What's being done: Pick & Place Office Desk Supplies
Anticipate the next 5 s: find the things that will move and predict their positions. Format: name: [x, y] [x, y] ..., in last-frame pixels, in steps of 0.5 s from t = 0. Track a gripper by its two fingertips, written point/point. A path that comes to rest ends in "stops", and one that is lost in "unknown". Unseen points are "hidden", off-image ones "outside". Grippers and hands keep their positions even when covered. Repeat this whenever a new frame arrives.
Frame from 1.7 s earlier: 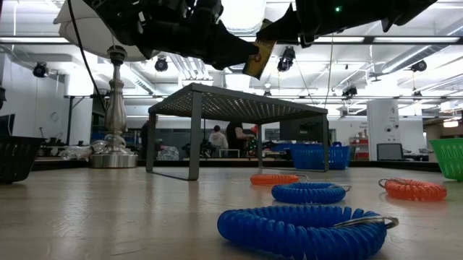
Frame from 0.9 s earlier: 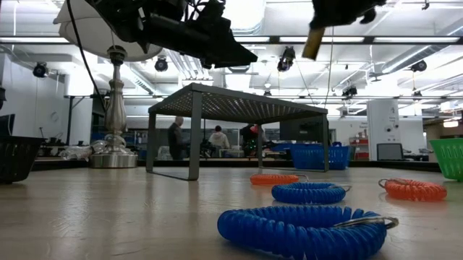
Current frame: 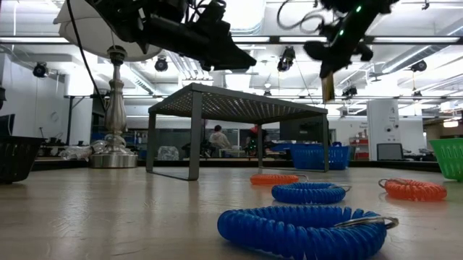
flat yellow package: [328, 79] [327, 101] [327, 123] [326, 141] [326, 144] hidden hidden hidden hidden hidden hidden
robot's left gripper: [249, 66]/[255, 63] [249, 66]/[255, 64] [249, 66]/[254, 64] [249, 67]/[254, 64] [249, 67]/[254, 64] [249, 67]/[254, 64] [248, 71]/[253, 69] [248, 71]/[252, 69] [230, 61]/[233, 59] [187, 50]/[187, 44] [151, 67]/[150, 60]
robot's right gripper: [321, 77]/[323, 77] [318, 116]/[320, 116] [317, 135]/[319, 135] [317, 141]/[321, 140] [313, 140]/[322, 138] [306, 130]/[316, 129] [295, 117]/[305, 115] [292, 81]/[302, 80] [282, 36]/[289, 38] stops

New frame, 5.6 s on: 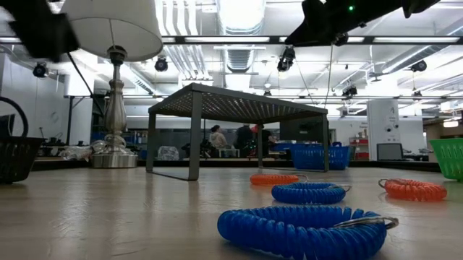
robot's left gripper: [60, 64]/[47, 45] outside outside outside outside outside outside outside outside outside outside
robot's right gripper: [285, 43]/[292, 45] [287, 55]/[294, 56] stops

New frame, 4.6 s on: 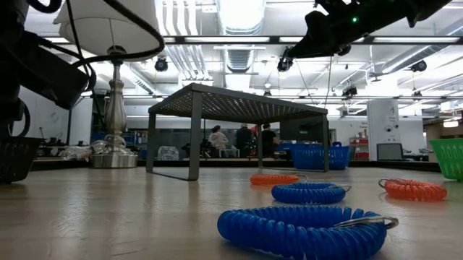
flat yellow package: hidden hidden hidden [48, 96] [111, 61] [178, 24] [207, 20] [226, 28] [237, 28] [235, 31] [231, 37]
robot's left gripper: outside outside outside [39, 126]/[38, 117] [147, 46]/[155, 34] [189, 8]/[195, 0] [225, 7]/outside [240, 12]/[244, 7] [243, 15]/[244, 12] [241, 10]/[244, 5] [231, 25]/[236, 21]
robot's right gripper: [288, 56]/[295, 57] [288, 56]/[295, 57] [288, 56]/[295, 57] [288, 56]/[295, 57] [288, 56]/[295, 57] [288, 56]/[295, 57] [288, 56]/[294, 57] [288, 56]/[294, 57] [281, 49]/[284, 52] [259, 52]/[263, 53] [239, 52]/[247, 53]

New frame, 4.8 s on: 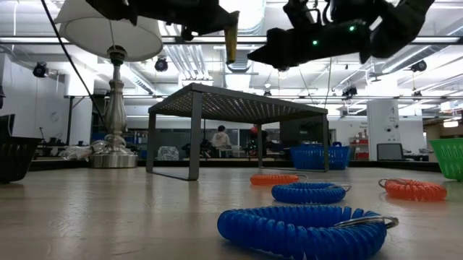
robot's right gripper: [248, 57]/[255, 57] [224, 53]/[234, 54] [226, 62]/[237, 61] [229, 57]/[240, 56] [223, 50]/[234, 49] [224, 52]/[232, 51] [227, 53]/[228, 53] stops

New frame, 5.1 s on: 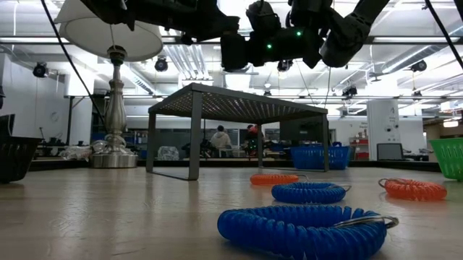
flat yellow package: [231, 42] [236, 45] [258, 37] [279, 28] [296, 21] [274, 23] [287, 44] [309, 72] [316, 100] [322, 128] [322, 138]
robot's left gripper: [231, 32]/[238, 27] [227, 35]/[236, 31] [229, 35]/[237, 29] [228, 39]/[237, 34] [228, 40]/[236, 35] [228, 40]/[236, 35] [228, 41]/[236, 37] [228, 43]/[236, 39] [227, 46]/[235, 41] stops
robot's right gripper: [225, 54]/[228, 54] [233, 58]/[235, 58] [257, 59]/[259, 58] [288, 42]/[290, 41] [297, 30]/[299, 29] [242, 22]/[243, 22] [281, 56]/[282, 56] [309, 78]/[311, 78] [320, 109]/[322, 109] [325, 135]/[327, 135] [326, 144]/[327, 144]

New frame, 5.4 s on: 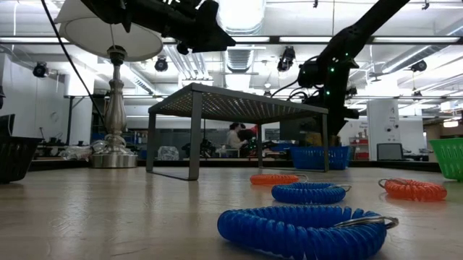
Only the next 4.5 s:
robot's left gripper: [227, 48]/[235, 44] [227, 48]/[235, 44] [227, 48]/[235, 44] [221, 49]/[228, 45] [210, 36]/[215, 31] [211, 40]/[215, 33] [217, 3]/outside [225, 33]/[221, 21] [235, 56]/[239, 47] [234, 57]/[240, 47]
robot's right gripper: [323, 143]/[326, 143] [324, 144]/[330, 144] [326, 128]/[333, 128] [318, 82]/[323, 85] [316, 64]/[318, 67] [319, 66]/[320, 70] [326, 57]/[326, 63] stops

